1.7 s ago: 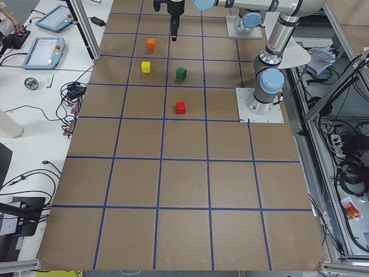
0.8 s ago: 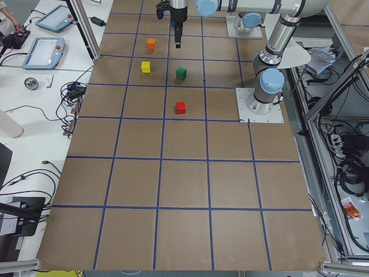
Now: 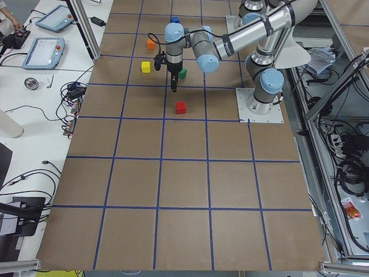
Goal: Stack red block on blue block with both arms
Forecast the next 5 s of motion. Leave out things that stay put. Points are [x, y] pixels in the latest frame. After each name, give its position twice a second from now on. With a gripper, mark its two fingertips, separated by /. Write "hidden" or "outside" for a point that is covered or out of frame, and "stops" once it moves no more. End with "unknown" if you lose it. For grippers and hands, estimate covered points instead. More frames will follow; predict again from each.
red block: [181, 108] [181, 108] [181, 108] [177, 101] [170, 85] [162, 69] [163, 58] [166, 50] [166, 52] [166, 55] [167, 57]
robot's left gripper: [174, 92]/[176, 81] [179, 105]/[180, 93] [181, 113]/[181, 100] [180, 113]/[180, 103] [174, 105]/[174, 98] [160, 75]/[161, 68] [161, 54]/[162, 48] [165, 55]/[166, 49] [166, 60]/[167, 54] [162, 55]/[163, 46] [161, 48]/[164, 37]

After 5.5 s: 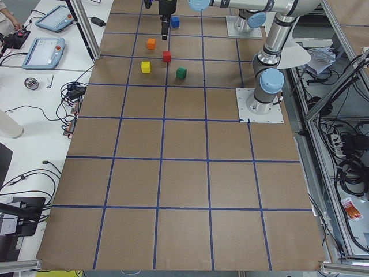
red block: [167, 57] [167, 57] [167, 57] [167, 57] [166, 54] [165, 45] hidden hidden hidden [174, 15] [174, 15]
robot's right gripper: [164, 20]/[166, 13] [163, 38]/[165, 30] [166, 50]/[167, 42] [168, 58]/[168, 49] [167, 61]/[168, 53] [166, 56]/[167, 51] [165, 30]/[167, 25] [169, 16]/[169, 12] [173, 13]/[172, 9] [174, 16]/[173, 12] [174, 18]/[173, 14]

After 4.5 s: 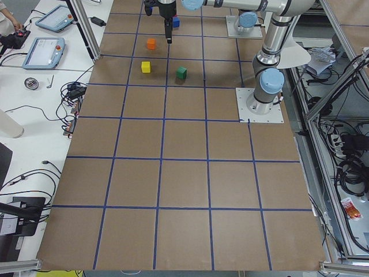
robot's right gripper: [174, 16]/[173, 12] [174, 18]/[173, 14] [174, 19]/[173, 14] [174, 19]/[173, 14] [176, 18]/[175, 14] [176, 18]/[175, 14] [176, 18]/[175, 14] [176, 18]/[175, 14] [176, 17]/[175, 10] [177, 1]/outside outside

